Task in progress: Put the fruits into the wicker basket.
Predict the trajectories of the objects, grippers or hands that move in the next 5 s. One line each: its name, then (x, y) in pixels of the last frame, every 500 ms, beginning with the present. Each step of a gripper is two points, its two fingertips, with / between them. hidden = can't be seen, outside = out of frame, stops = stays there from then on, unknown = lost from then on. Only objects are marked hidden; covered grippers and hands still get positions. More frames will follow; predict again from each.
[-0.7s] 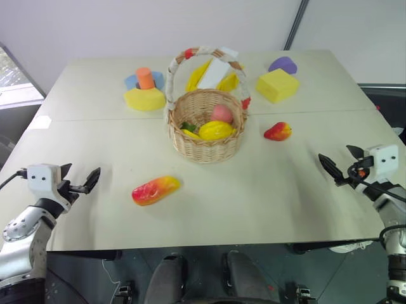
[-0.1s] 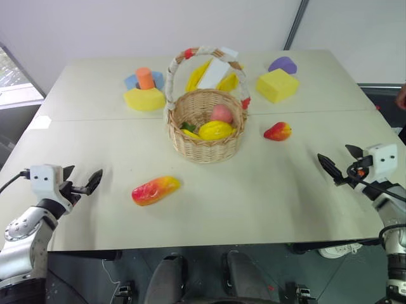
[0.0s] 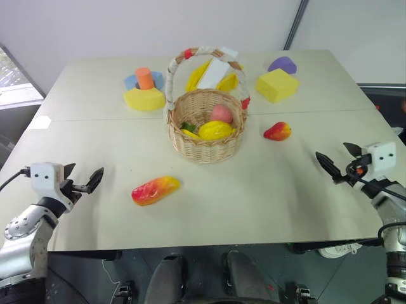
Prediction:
red-yellow mango: (155, 191) (155, 191) (155, 191) (154, 180) (171, 141) (196, 109) (192, 117) stops
small red-yellow pear: (278, 132) (278, 132) (278, 132) (278, 132) (278, 132) (278, 132) (279, 132) (280, 131) (280, 129) (252, 119) (205, 114)
left gripper: (76, 163)/(104, 167) (120, 163)/(137, 182) (154, 168)/(162, 196) (160, 165)/(167, 189) (171, 127)/(182, 143) (197, 89)/(214, 107) (197, 99)/(216, 124) (187, 119)/(204, 144) (172, 119)/(189, 143) (159, 121)/(176, 143) (155, 123)/(172, 144)
right gripper: (316, 151)/(343, 143) (277, 174)/(295, 152) (245, 192)/(255, 160) (230, 195)/(240, 160) (233, 185)/(245, 151) (247, 162)/(265, 136) (265, 137)/(288, 123) (269, 129)/(289, 120) (270, 131)/(290, 117) (242, 123)/(262, 107) (200, 112)/(222, 94)

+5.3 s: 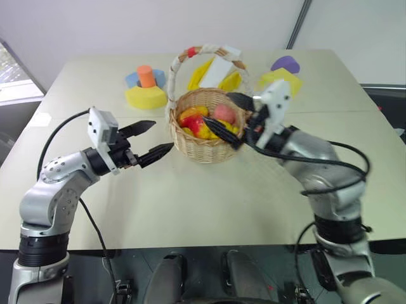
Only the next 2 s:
red-yellow mango: (192, 117) (213, 108) (240, 97) (284, 95) (327, 106)
small red-yellow pear: (199, 127) (216, 118) (238, 107) (277, 102) (313, 106)
wicker basket: (207, 117) (228, 108) (255, 98) (299, 96) (332, 107)
pink peach: (221, 115) (243, 109) (270, 102) (313, 104) (348, 119)
yellow starfruit: (216, 131) (234, 124) (257, 116) (296, 114) (326, 122)
left gripper: (156, 122)/(174, 144) (161, 122)/(179, 144) (167, 122)/(183, 144) (171, 121)/(188, 143) (177, 119)/(193, 141)
right gripper: (202, 117)/(226, 94) (250, 110)/(269, 94) (288, 97)/(302, 88) (341, 92)/(351, 90) (362, 106)/(377, 107)

